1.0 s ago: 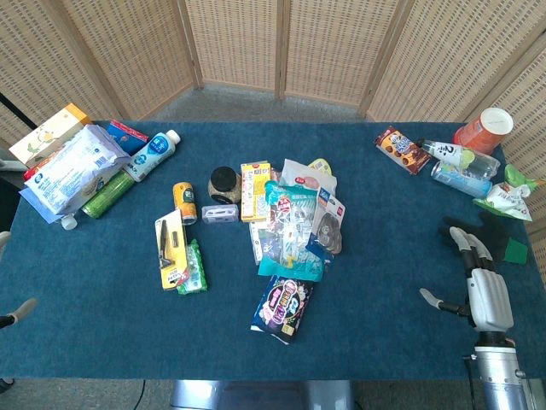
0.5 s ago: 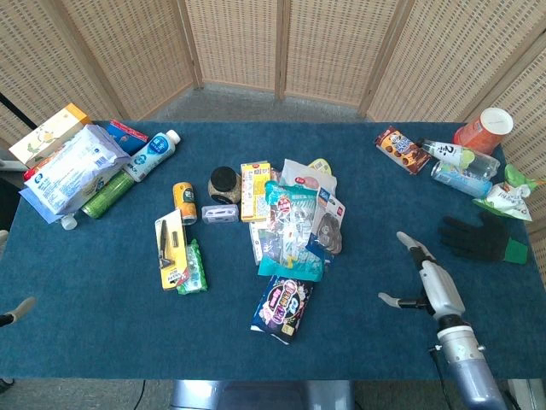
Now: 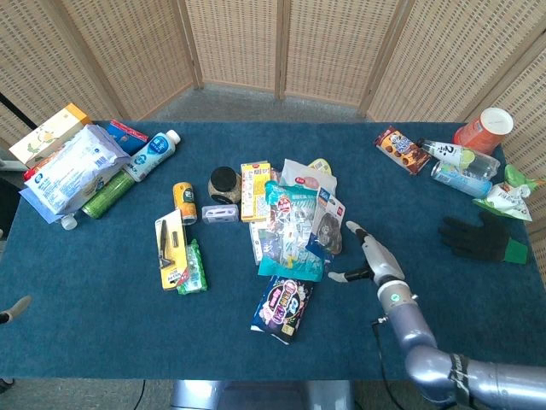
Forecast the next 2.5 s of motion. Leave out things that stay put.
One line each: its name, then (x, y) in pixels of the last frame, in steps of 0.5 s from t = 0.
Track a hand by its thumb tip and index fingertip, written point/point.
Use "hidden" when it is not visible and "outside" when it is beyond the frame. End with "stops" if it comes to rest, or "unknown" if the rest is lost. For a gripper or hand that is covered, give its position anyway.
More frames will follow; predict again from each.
correction tape blister pack: (327, 224) (317, 210) (312, 213) (314, 213) (324, 209) (334, 202)
teal and clear plastic bag: (291, 231) (287, 232) (284, 233) (287, 232) (295, 229) (301, 225)
right robot hand: (328, 274)/(347, 222) (297, 246)/(315, 201) (292, 248)/(309, 203) (296, 244)/(310, 204) (308, 232)/(318, 199) (318, 222)/(328, 192)

